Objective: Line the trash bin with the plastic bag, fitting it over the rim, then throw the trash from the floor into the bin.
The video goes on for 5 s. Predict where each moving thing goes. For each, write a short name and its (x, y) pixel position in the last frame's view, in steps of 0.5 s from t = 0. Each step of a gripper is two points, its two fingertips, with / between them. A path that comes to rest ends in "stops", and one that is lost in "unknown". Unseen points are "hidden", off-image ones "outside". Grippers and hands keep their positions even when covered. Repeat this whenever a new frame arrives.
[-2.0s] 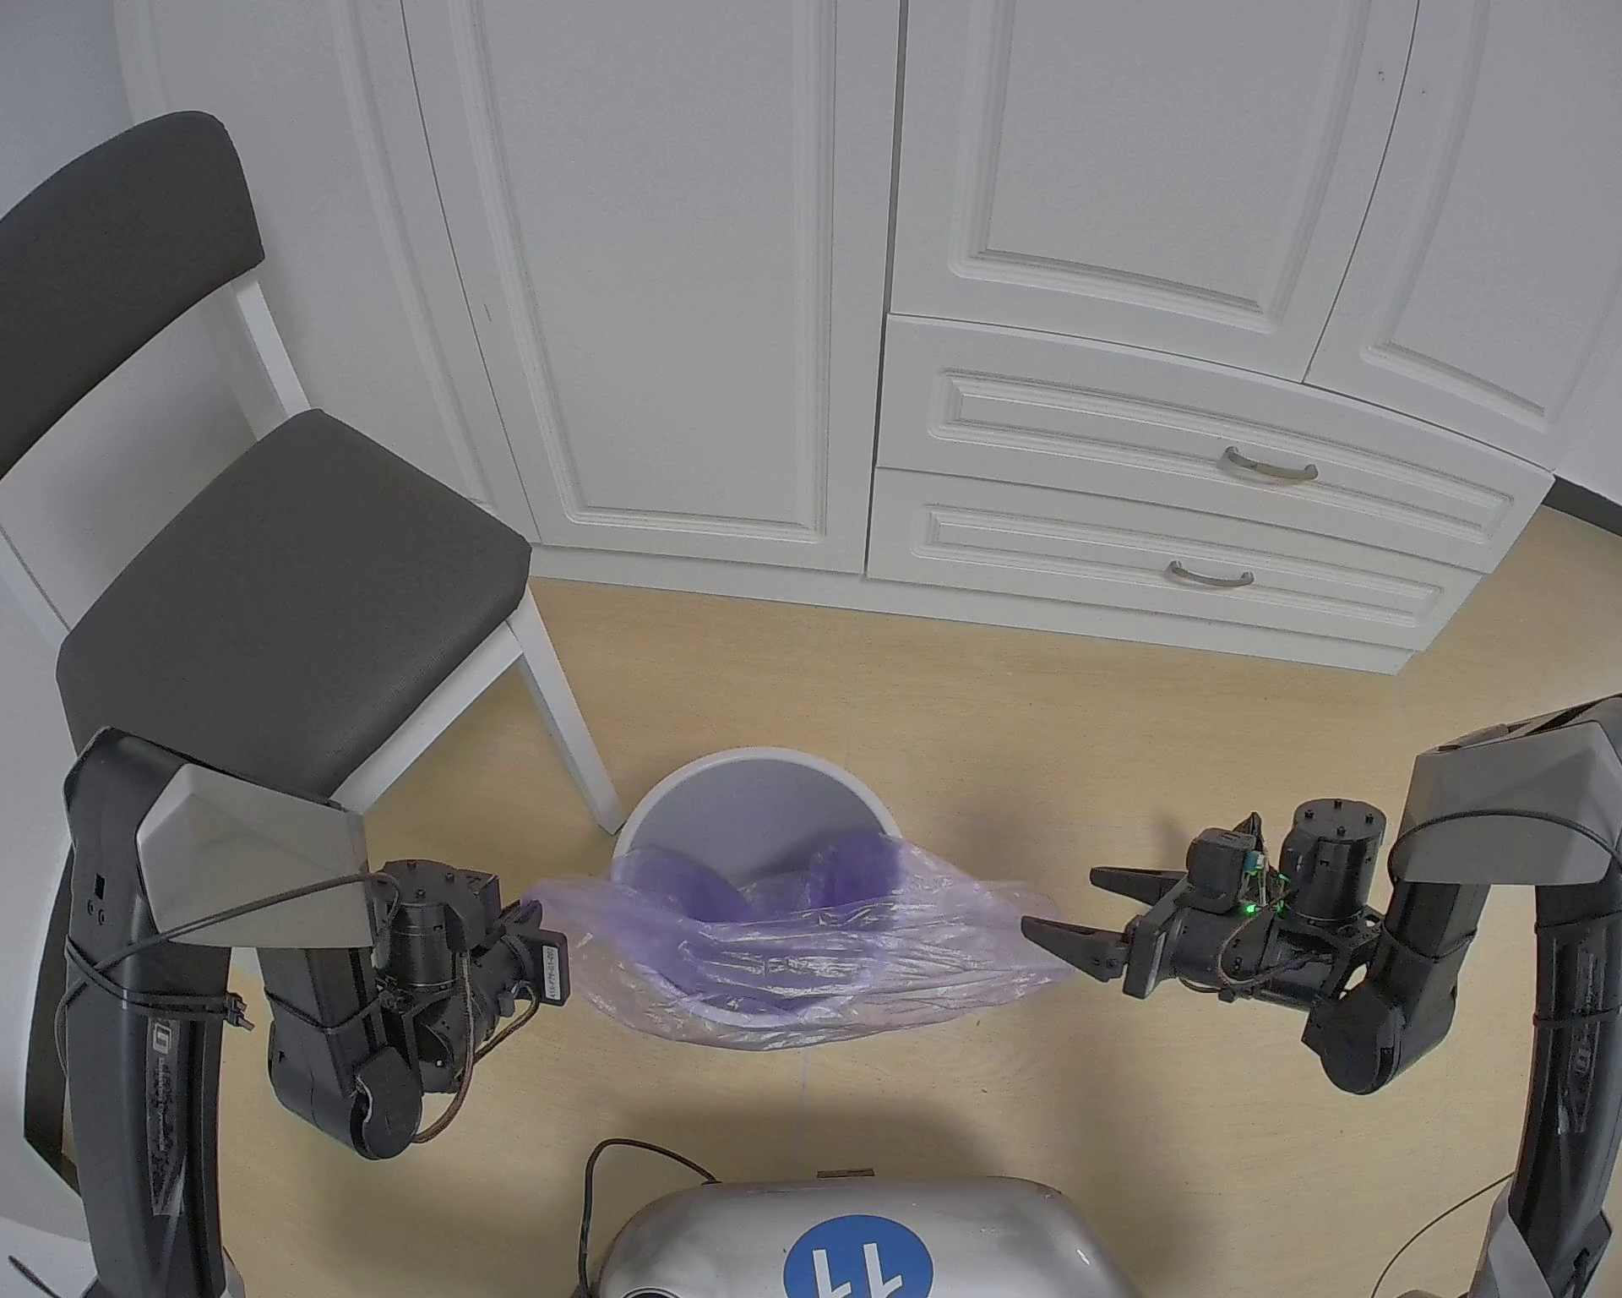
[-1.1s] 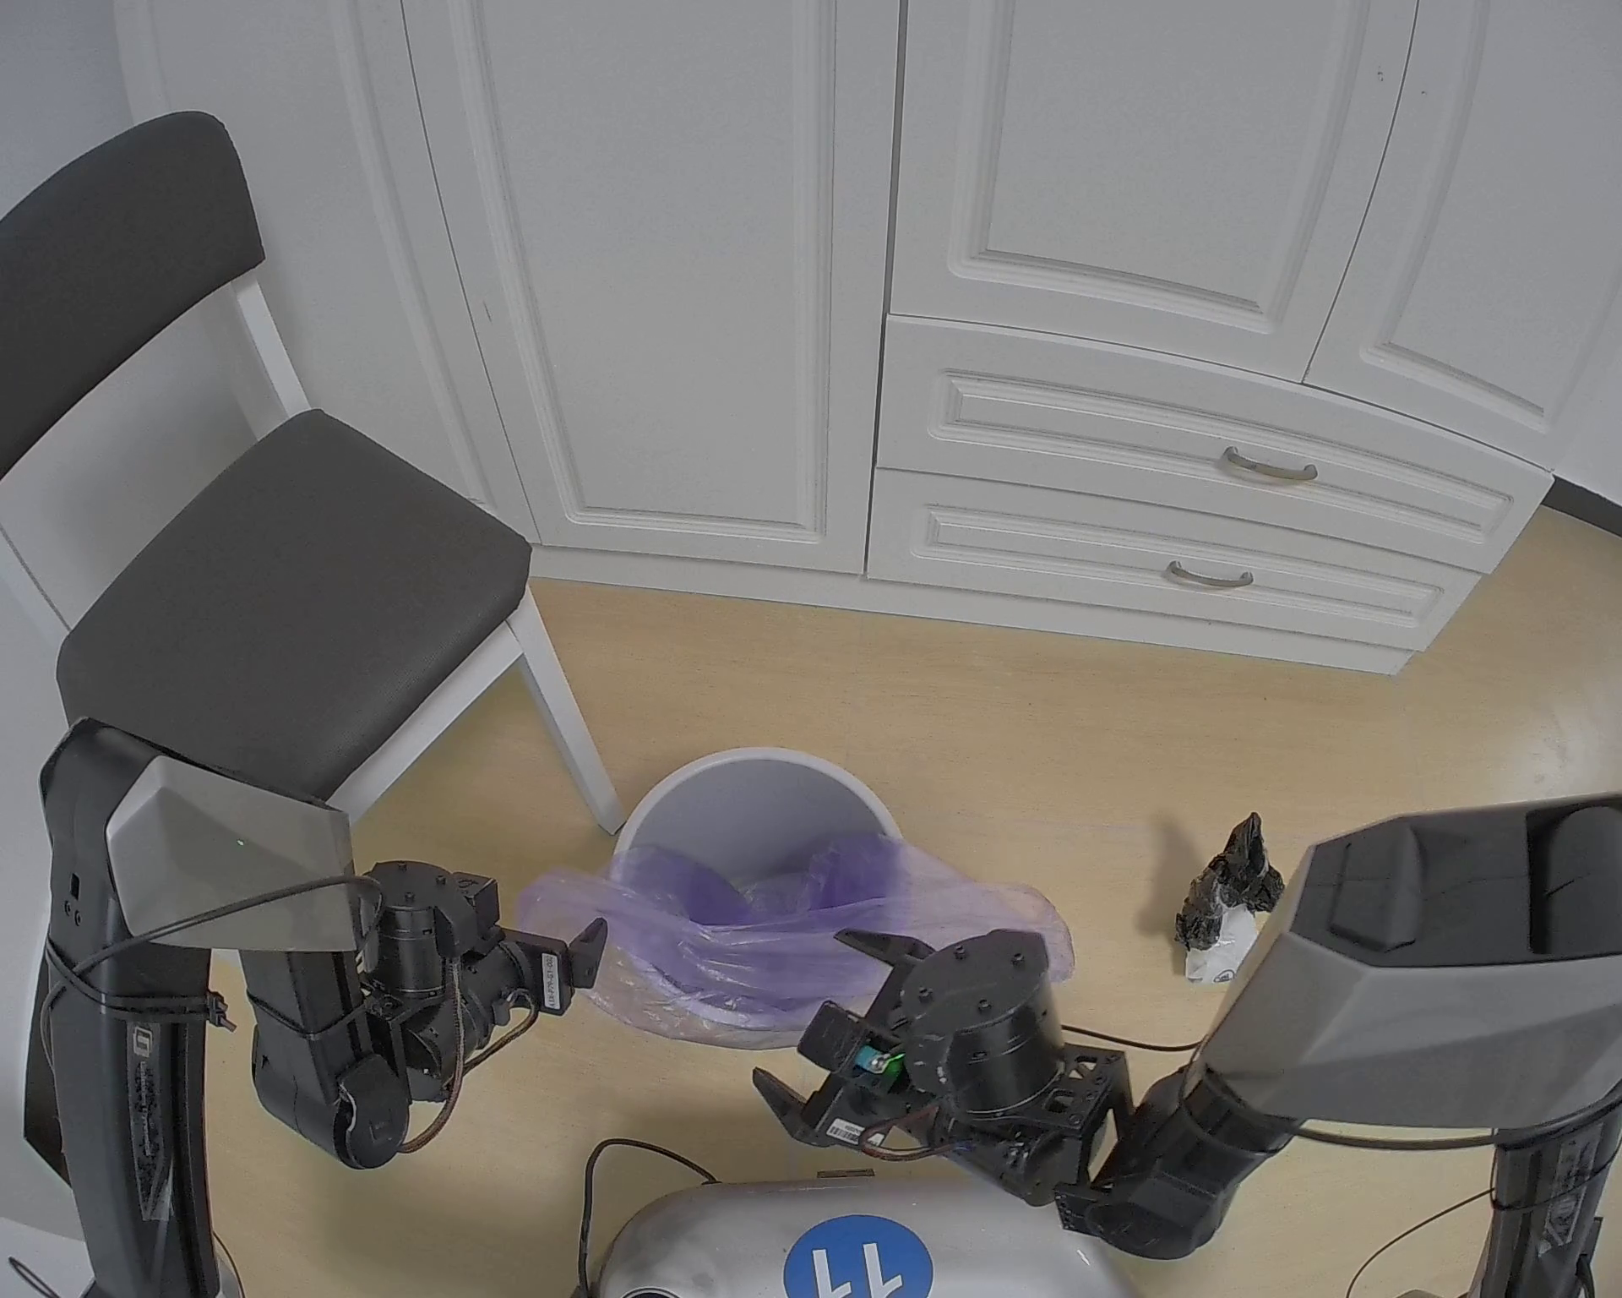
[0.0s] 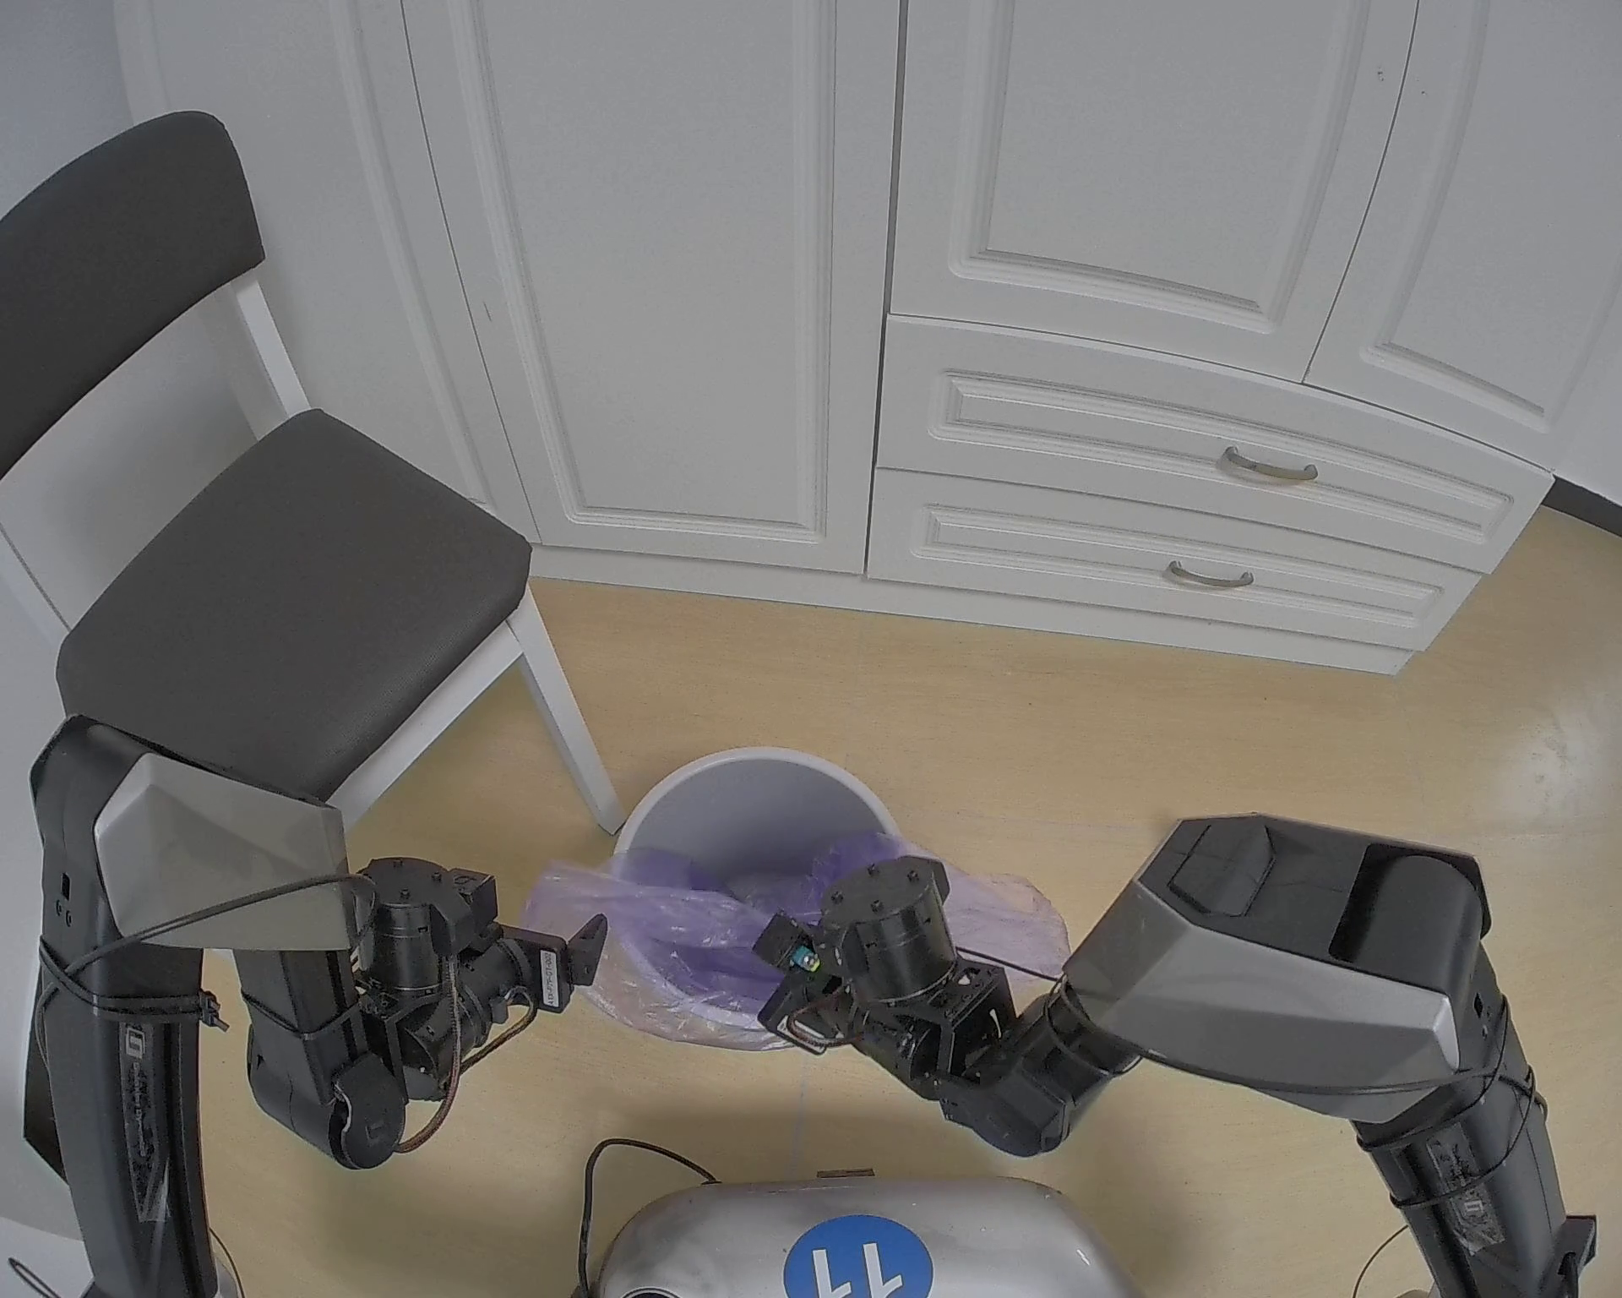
purple plastic bag: (791, 941) (778, 894) (773, 869) (773, 873) (772, 875) (768, 875) (768, 873) (764, 869) (759, 865) (757, 871) (756, 879)
robot's left gripper: (481, 896)/(597, 919) (481, 888)/(599, 911) (481, 876)/(600, 898) (485, 876)/(604, 899) (490, 879)/(610, 902) (517, 885)/(635, 898) (492, 860)/(601, 859) (477, 834)/(582, 823) (465, 814)/(567, 795) (464, 845)/(564, 827) (464, 864)/(569, 855)
robot's right gripper: (777, 933)/(783, 925) (774, 756)/(779, 752) (793, 738)/(798, 735) (735, 721)/(815, 677) (757, 813)/(859, 742) (851, 838)/(966, 778) (866, 798)/(977, 752) (872, 741)/(982, 712) (864, 706)/(972, 690) (868, 728)/(973, 717) (867, 723)/(977, 710)

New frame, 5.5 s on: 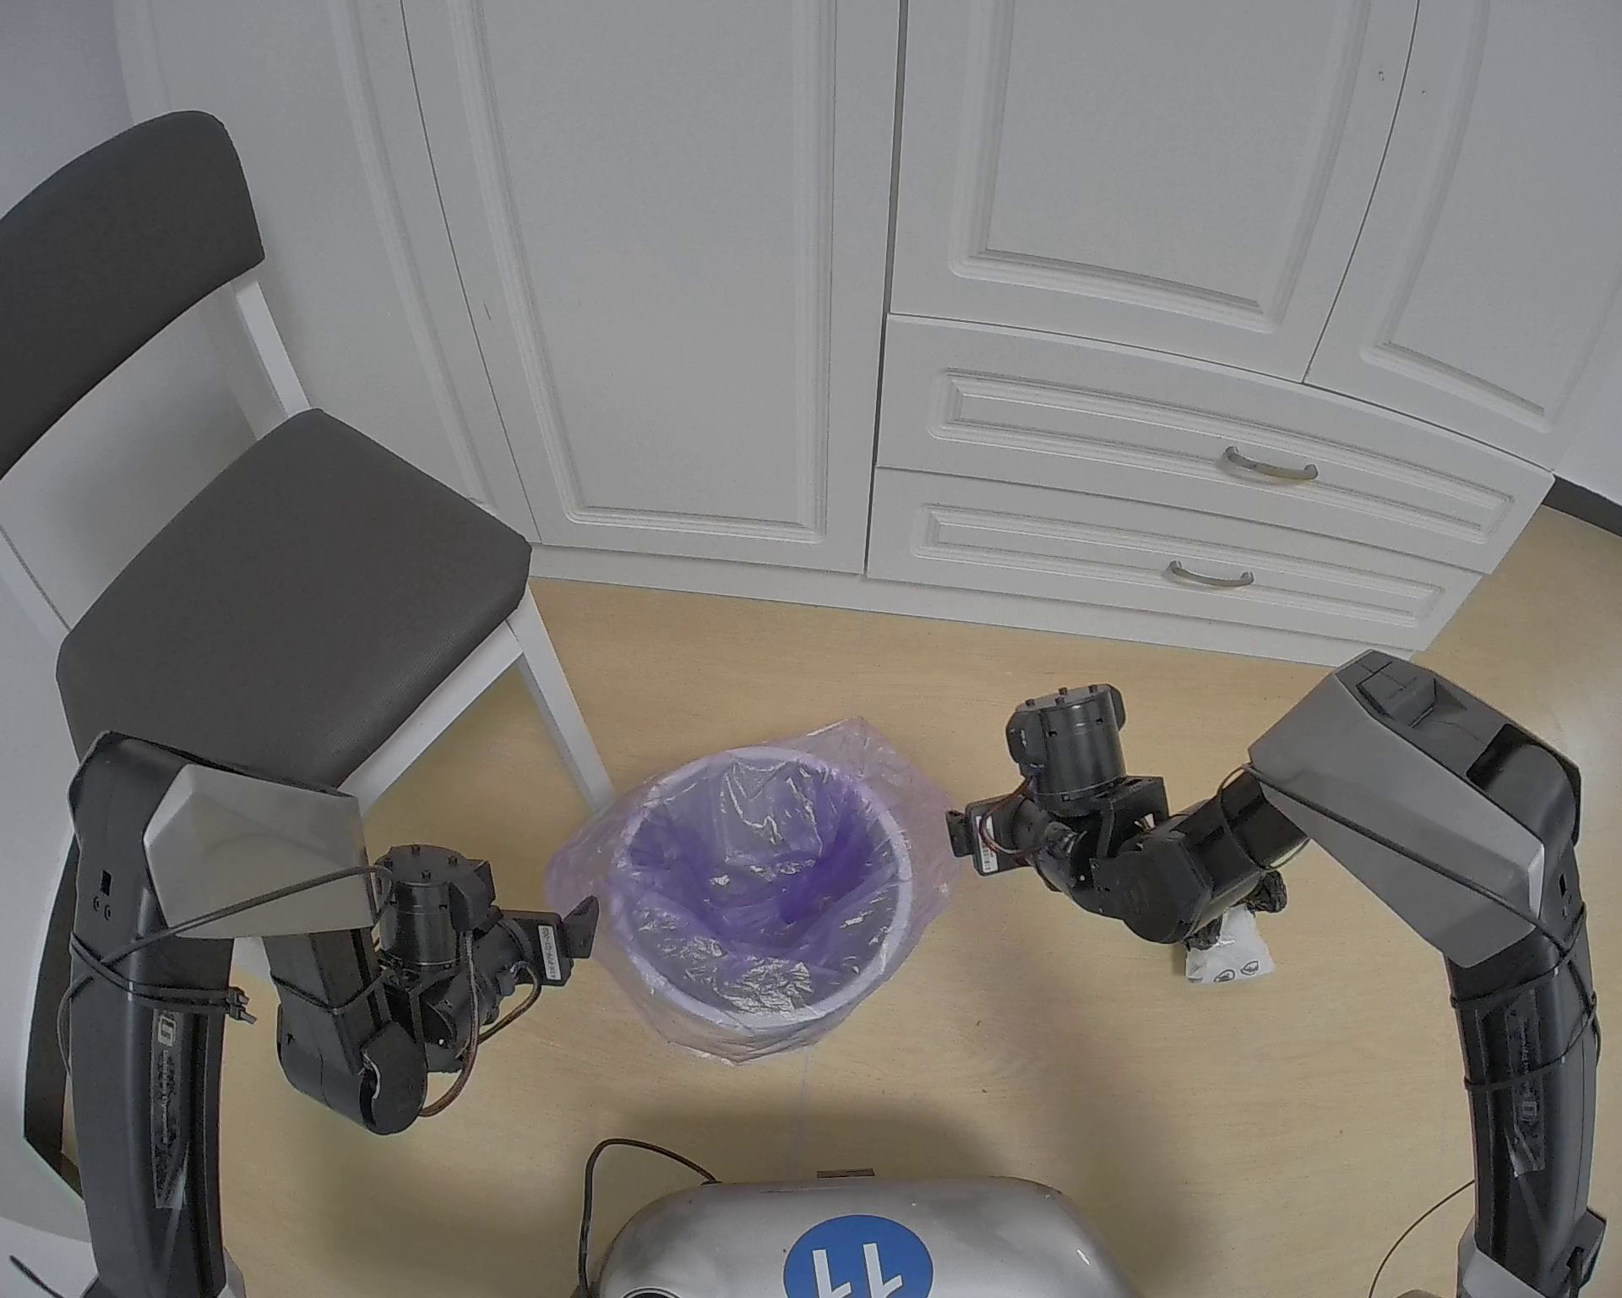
robot's left gripper: (479, 895)/(589, 900) (498, 941)/(604, 949) (498, 952)/(603, 960) (494, 954)/(600, 966) (481, 950)/(590, 975) (457, 905)/(570, 933) (446, 871)/(563, 899) stops
robot's right gripper: (959, 817)/(1068, 791) (943, 885)/(1048, 853) (917, 918)/(1015, 885) (920, 877)/(1017, 847) (964, 870)/(1070, 829) (788, 867)/(906, 811) (727, 923)/(837, 864) (717, 1002)/(822, 930) (709, 963)/(819, 892) (791, 927)/(887, 853) (836, 964)/(919, 871)

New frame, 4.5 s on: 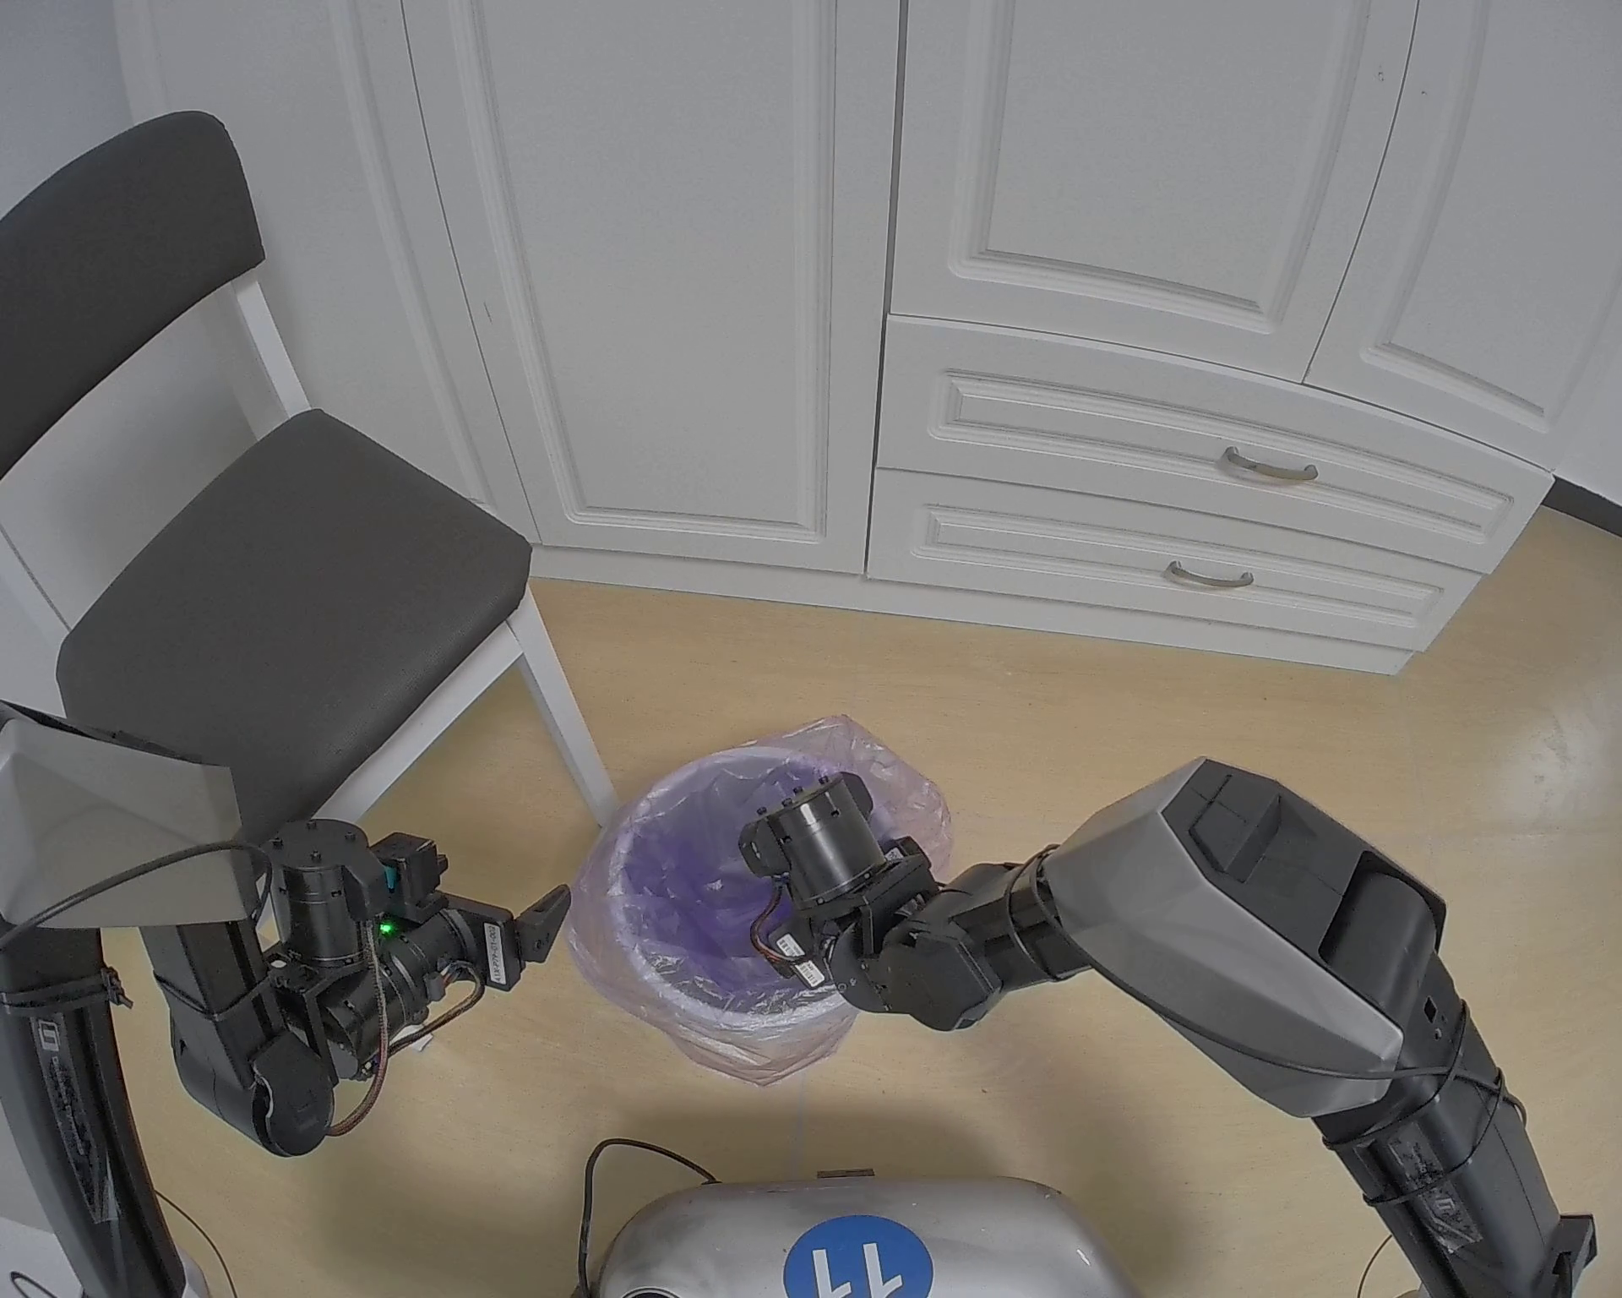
robot's left gripper: (444, 863)/(561, 890) (444, 863)/(561, 891) (444, 864)/(561, 894) (444, 860)/(561, 889) (443, 860)/(560, 889) (442, 857)/(560, 887) (465, 887)/(577, 915) (484, 857)/(584, 878) (514, 833)/(605, 851) (504, 848)/(595, 864) (491, 879)/(588, 902)
robot's right gripper: (791, 927)/(887, 853) (836, 964)/(919, 871) (796, 907)/(890, 817) (723, 890)/(817, 811) (697, 955)/(785, 871) (644, 990)/(733, 896) (735, 912)/(842, 824) (938, 773)/(1054, 713) (949, 763)/(1058, 711) (943, 803)/(1045, 758) (895, 881)/(995, 853)

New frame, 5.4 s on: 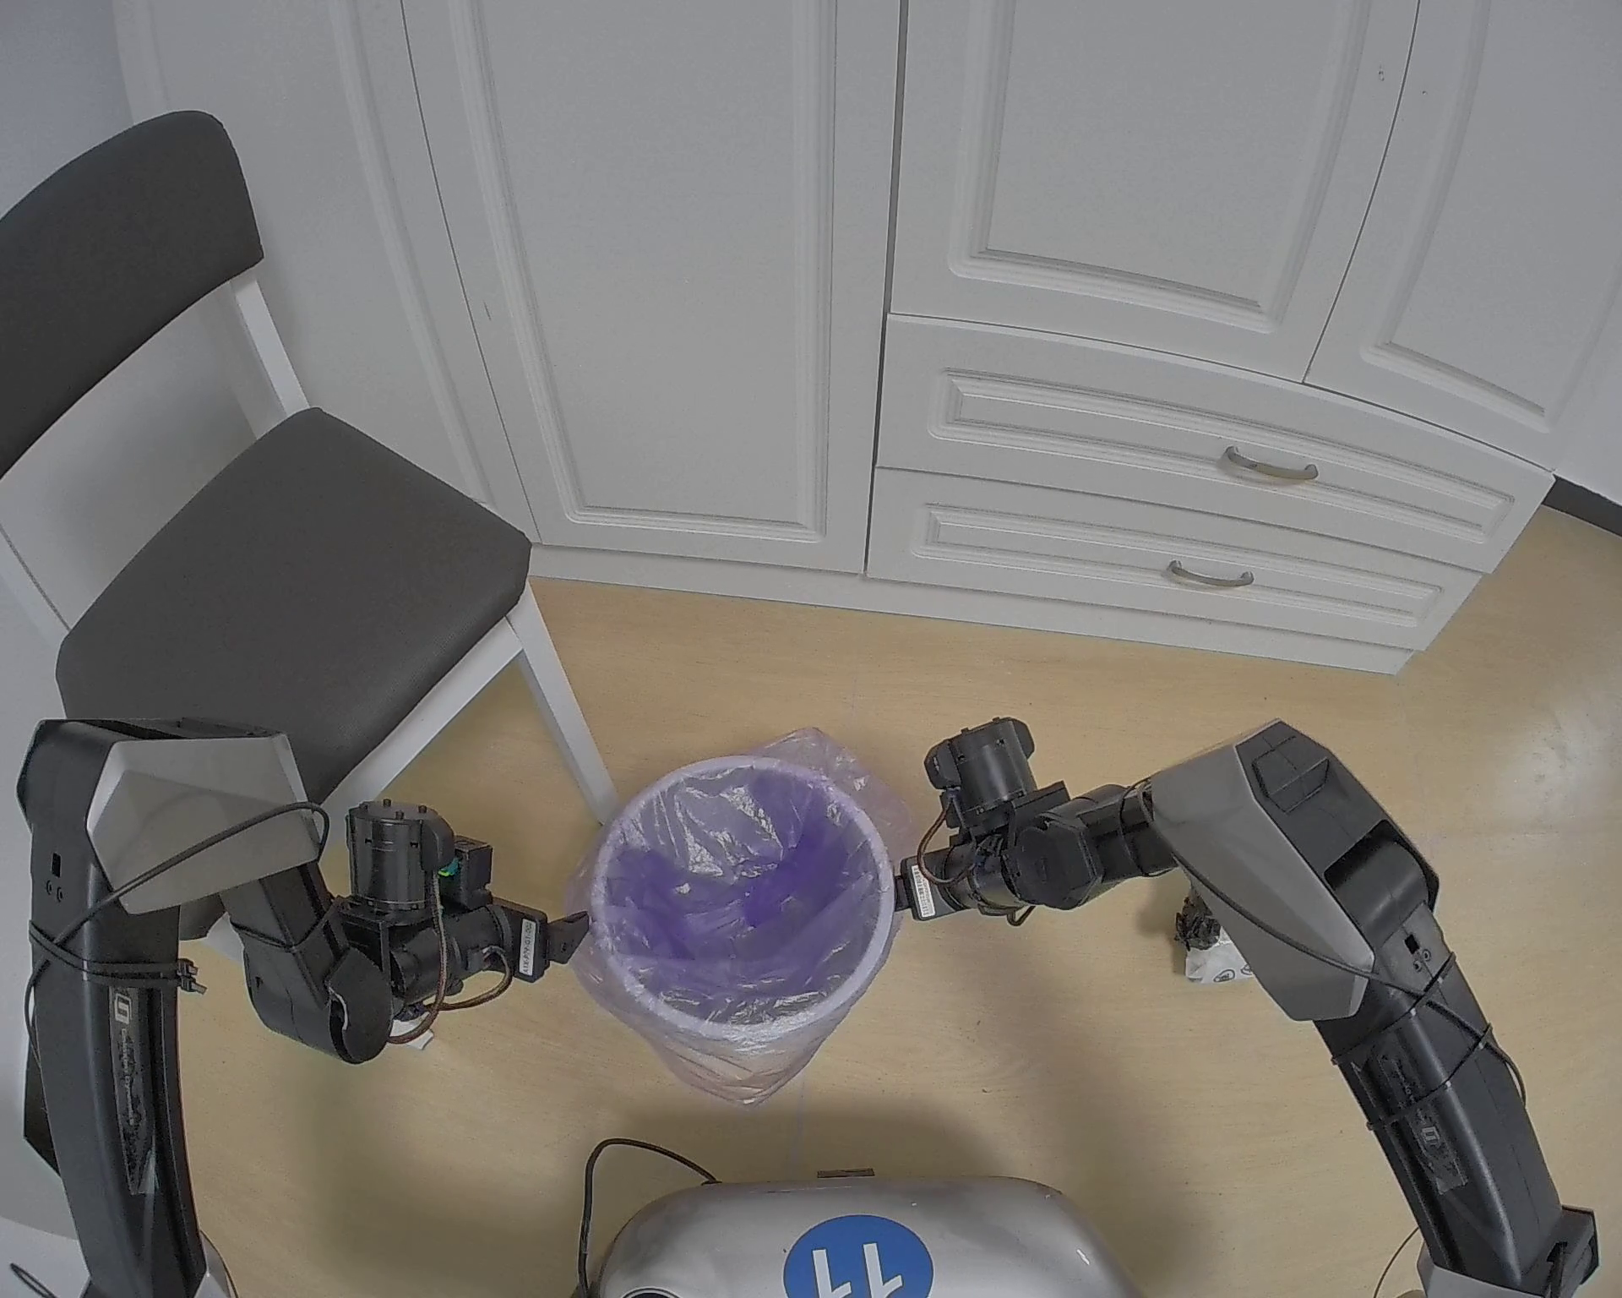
robot's left gripper: (483, 885)/(585, 916) (472, 893)/(576, 928) (503, 884)/(614, 932) (622, 817)/(733, 880) (686, 867)/(786, 935) (656, 905)/(761, 973) (631, 939)/(741, 1008) (601, 899)/(712, 965) (565, 890)/(678, 951) (528, 914)/(643, 971) (536, 898)/(653, 951)
robot's right gripper: (892, 892)/(989, 866) (921, 878)/(1021, 857) (972, 868)/(1078, 854) (1037, 825)/(1146, 803) (1094, 795)/(1202, 770) (1101, 782)/(1211, 756) (1091, 774)/(1202, 746) (1091, 770)/(1202, 743) (1093, 768)/(1204, 741) (1082, 779)/(1194, 749) (1072, 787)/(1185, 756)

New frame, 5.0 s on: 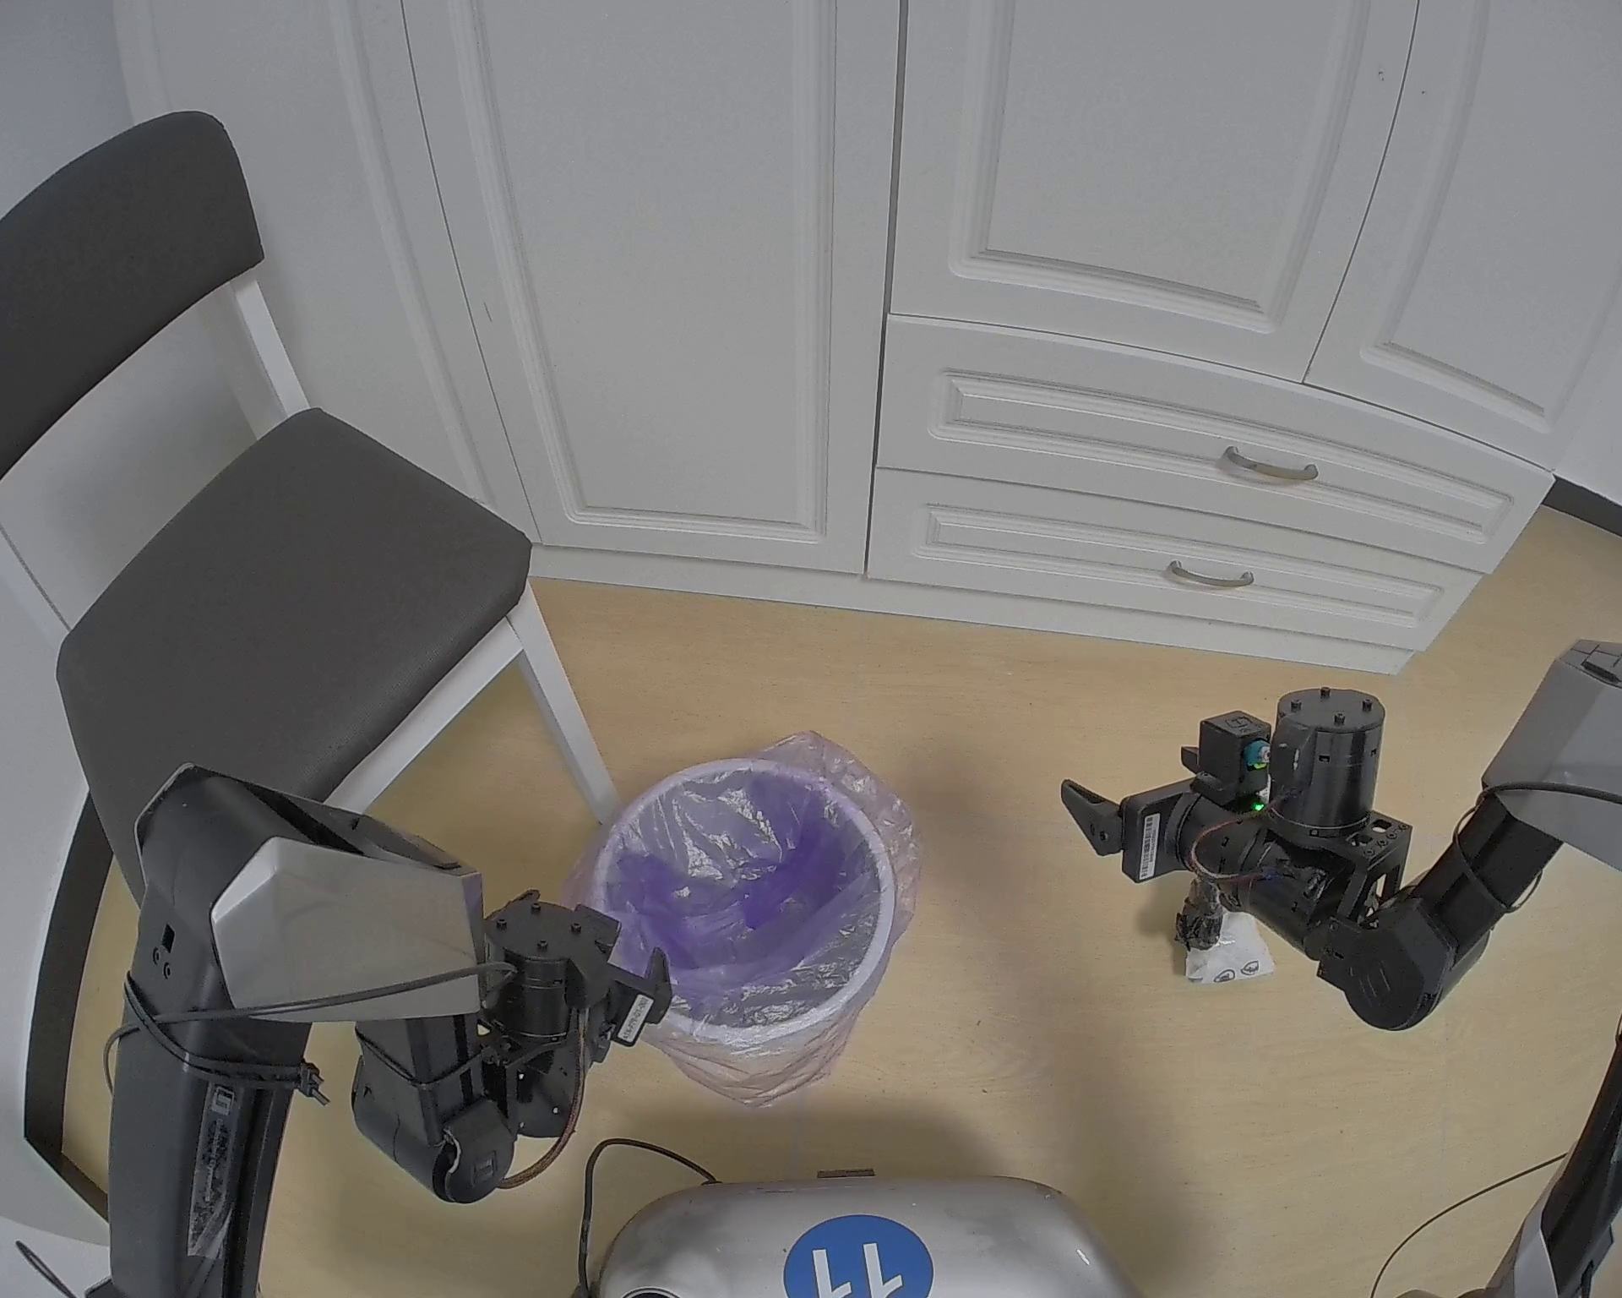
robot's left gripper: (536, 898)/(653, 951) (627, 868)/(739, 928) (653, 865)/(760, 923) (656, 908)/(765, 973) (632, 889)/(755, 942) (553, 883)/(689, 925) (472, 904)/(621, 939) (415, 876)/(575, 918) (413, 949)/(568, 999) (432, 990)/(566, 1025) (446, 928)/(559, 956)
robot's right gripper: (1072, 787)/(1185, 756) (1074, 785)/(1187, 754) (1079, 785)/(1191, 754) (1078, 787)/(1191, 755) (1083, 774)/(1197, 743) (1089, 782)/(1203, 747) (1114, 801)/(1236, 738) (1298, 789)/(1403, 725) (1342, 736)/(1440, 692) (1347, 732)/(1445, 688) (1281, 684)/(1380, 670)

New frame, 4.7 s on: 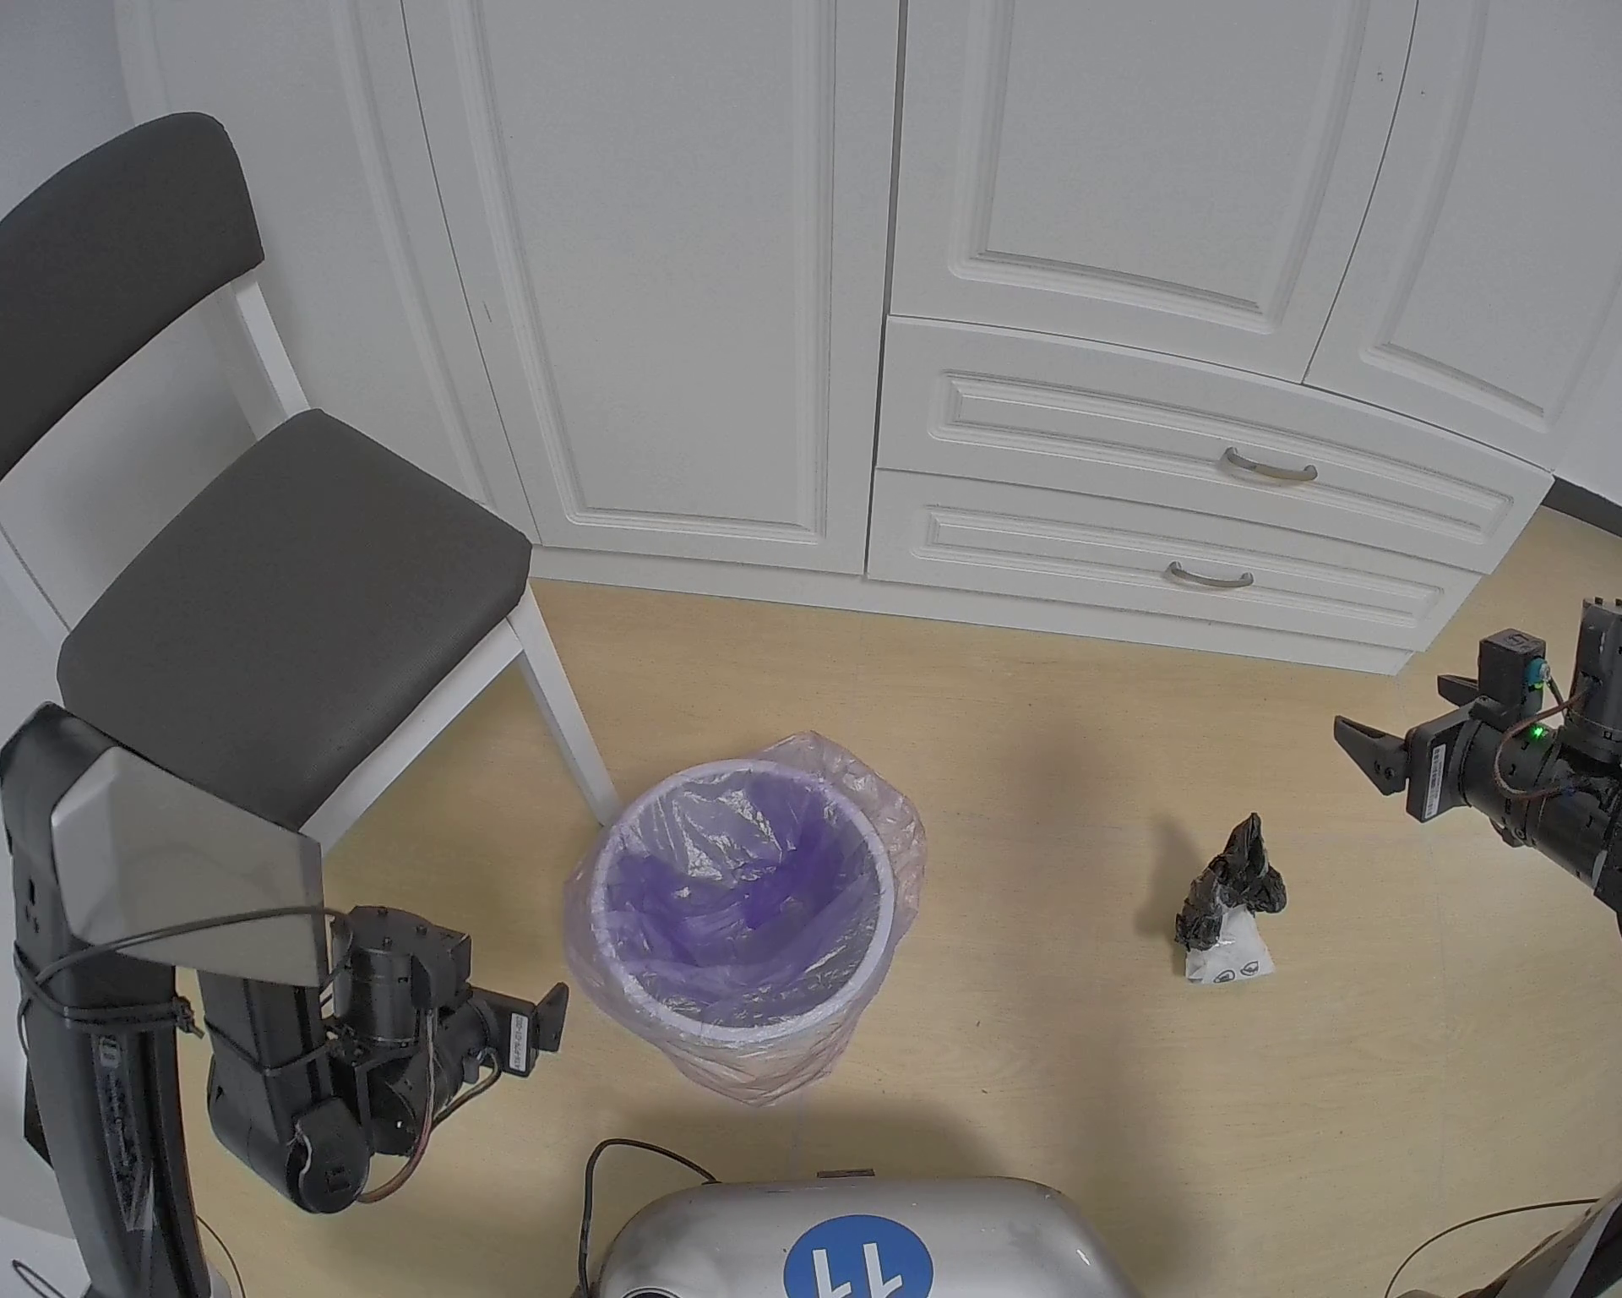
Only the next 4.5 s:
robot's left gripper: (436, 957)/(558, 990) (460, 927)/(569, 954) (496, 878)/(599, 901) (514, 882)/(612, 905) (503, 888)/(600, 910) (456, 889)/(558, 914) (448, 858)/(552, 889) (409, 842)/(513, 871) stops
robot's right gripper: (1342, 724)/(1440, 685) (1251, 685)/(1352, 671) (1235, 696)/(1338, 681) (1219, 728)/(1320, 710) (1152, 833)/(1256, 791) (1007, 964)/(1088, 867) (913, 1002)/(965, 899) (864, 999)/(902, 925) (879, 946)/(882, 942) (865, 910)/(869, 906)

